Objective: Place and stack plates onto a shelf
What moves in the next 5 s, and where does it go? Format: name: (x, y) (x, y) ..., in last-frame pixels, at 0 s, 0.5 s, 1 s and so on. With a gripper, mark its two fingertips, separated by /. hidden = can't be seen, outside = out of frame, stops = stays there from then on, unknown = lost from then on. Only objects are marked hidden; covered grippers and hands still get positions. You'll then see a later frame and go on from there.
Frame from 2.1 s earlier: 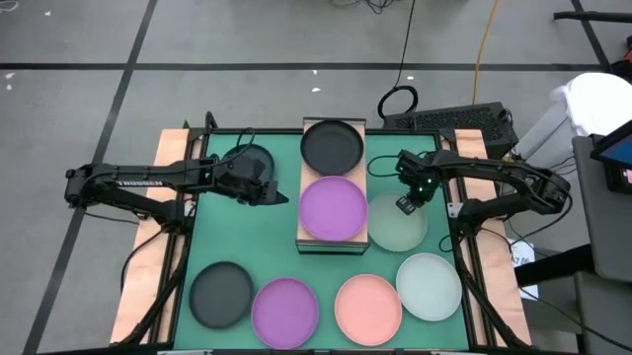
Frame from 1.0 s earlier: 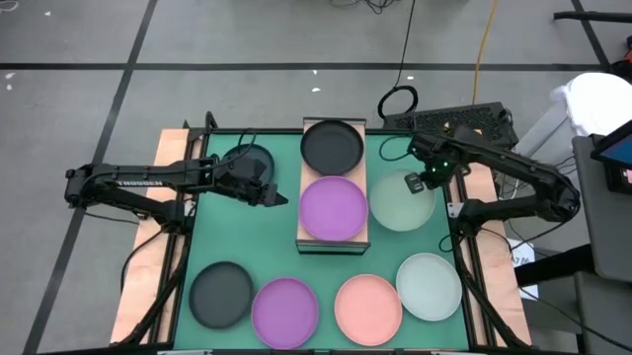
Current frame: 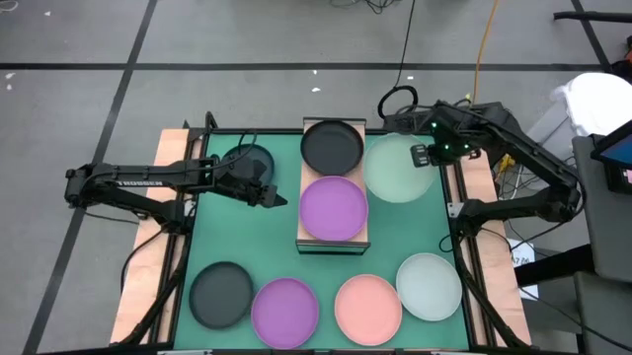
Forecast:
light green plate: (399, 168) (367, 127) (341, 117) (325, 124) (331, 137) (332, 148) (332, 146) (338, 151) stops
robot's right gripper: (430, 161)/(430, 161) (395, 128)/(395, 128) (369, 123)/(369, 123) (353, 129)/(353, 129) (360, 140)/(360, 140) (359, 149)/(360, 149) (360, 147)/(360, 147) (365, 149)/(367, 149) (370, 142)/(377, 143) (364, 175)/(364, 175) (352, 184)/(352, 184)

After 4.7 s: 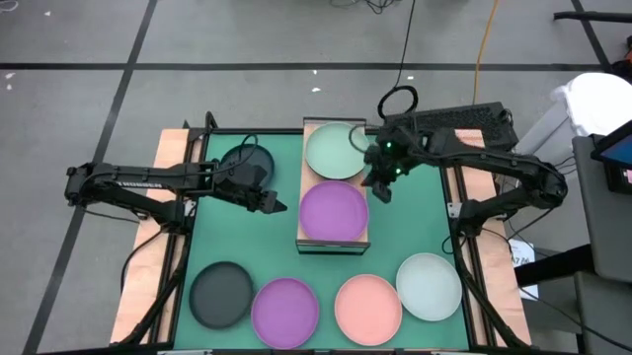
robot's left gripper: (278, 207)/(286, 209) (278, 209)/(286, 211) (278, 209)/(286, 211) (278, 208)/(287, 210) (278, 208)/(286, 210) (278, 207)/(286, 210) (278, 206)/(287, 209) (278, 206)/(287, 209) (274, 199)/(284, 200) (251, 196)/(264, 199) (246, 194)/(257, 202)
robot's right gripper: (360, 185)/(360, 185) (352, 183)/(352, 183) (352, 178)/(352, 178) (351, 175)/(351, 175) (349, 186)/(349, 186) (349, 187)/(349, 187) (348, 186)/(348, 186) (348, 183)/(348, 183) (346, 176)/(346, 176) (353, 184)/(353, 184) (356, 190)/(356, 190)

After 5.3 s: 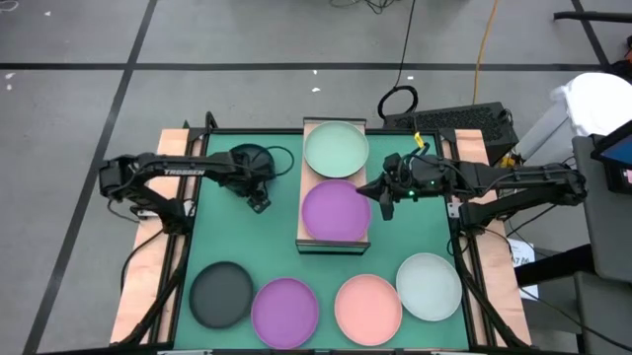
dark teal plate: (247, 168) (247, 168) (247, 168) (246, 167) (244, 165) (250, 168) (259, 177) (271, 177) (293, 175) (319, 188) (334, 210)
robot's left gripper: (248, 188)/(257, 199) (254, 186)/(258, 196) (247, 188)/(250, 197) (246, 188)/(251, 200) (247, 189)/(247, 190) (254, 192)/(254, 192) (256, 203)/(256, 204) (259, 204)/(259, 204) (274, 203)/(274, 204) (294, 213)/(294, 214) (305, 232)/(305, 233)
robot's right gripper: (357, 190)/(357, 190) (358, 190)/(358, 190) (358, 190)/(358, 190) (358, 190)/(358, 190) (358, 190)/(358, 190) (358, 190)/(358, 190) (358, 187)/(358, 187) (358, 185)/(358, 185) (361, 187)/(361, 187) (383, 188)/(383, 188) (383, 189)/(383, 189)

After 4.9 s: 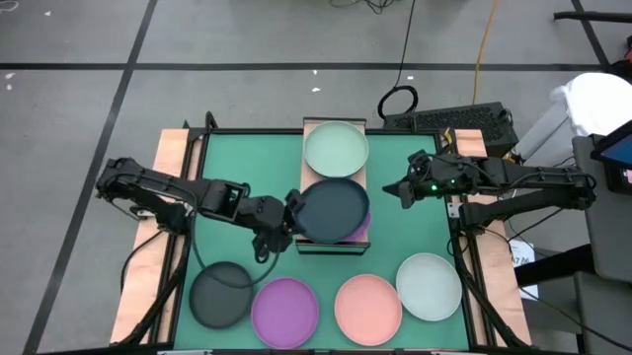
robot's left gripper: (304, 230)/(304, 230) (311, 230)/(310, 231) (313, 231)/(312, 232) (311, 228)/(310, 229) (310, 226)/(309, 227) (313, 223)/(307, 230) (312, 217)/(308, 227) (310, 233)/(308, 236) (311, 232)/(310, 234) (312, 229)/(312, 231) (311, 212)/(311, 214)
robot's right gripper: (383, 188)/(383, 188) (384, 189)/(384, 189) (384, 189)/(384, 189) (384, 189)/(384, 189) (384, 189)/(384, 189) (384, 189)/(384, 189) (384, 191)/(384, 191) (384, 191)/(384, 191) (383, 193)/(383, 193) (379, 193)/(379, 193) (366, 210)/(366, 210)

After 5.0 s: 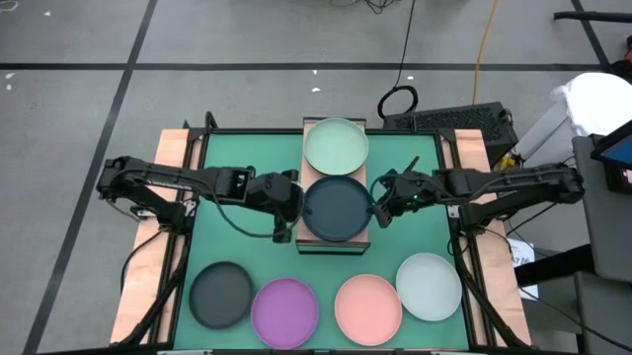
pale blue-white plate: (429, 287) (429, 287) (429, 287) (429, 287) (429, 287) (429, 287) (429, 287) (428, 288) (423, 291) (417, 294) (408, 297)
pink plate: (368, 310) (368, 310) (368, 310) (368, 310) (368, 310) (368, 310) (368, 310) (367, 310) (362, 312) (355, 314) (349, 316)
robot's left gripper: (311, 212)/(311, 214) (311, 214)/(311, 216) (310, 213)/(310, 215) (299, 202)/(299, 203) (285, 195)/(285, 196) stops
robot's right gripper: (366, 210)/(366, 210) (360, 213)/(360, 213) (369, 204)/(369, 204) (393, 210)/(393, 210) (409, 240)/(409, 240) (405, 262)/(405, 257) (412, 266)/(409, 256) (414, 262)/(412, 255) (412, 260)/(411, 256) (410, 264)/(410, 264) (405, 264)/(405, 264)

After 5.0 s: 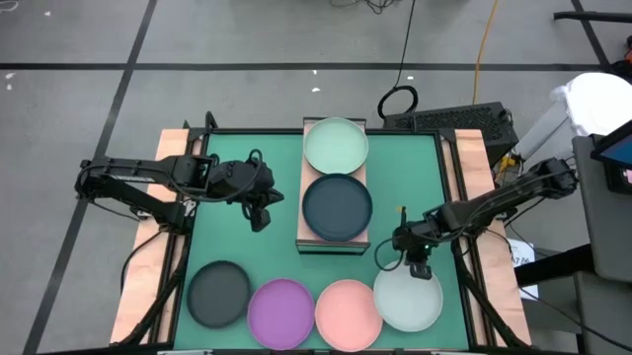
pale blue-white plate: (408, 297) (400, 297) (392, 298) (385, 295) (368, 271) (346, 216) (341, 208) (336, 200) (335, 201) (337, 206) (338, 206)
robot's left gripper: (283, 197)/(284, 198) (283, 197)/(283, 198) (281, 195)/(282, 197) (281, 195)/(282, 197) (281, 195)/(282, 197) (281, 196)/(282, 197) (275, 205)/(275, 206) (254, 219)/(256, 227) (242, 222)/(243, 236) (228, 229)/(230, 242) (233, 231)/(235, 244)
robot's right gripper: (405, 264)/(405, 264) (401, 264)/(401, 264) (396, 264)/(396, 264) (391, 259)/(391, 259) (383, 239)/(383, 239) (371, 197)/(371, 197) (367, 179)/(367, 179) (361, 190)/(361, 190) (363, 196)/(363, 196) (365, 200)/(366, 200) (366, 201)/(366, 201)

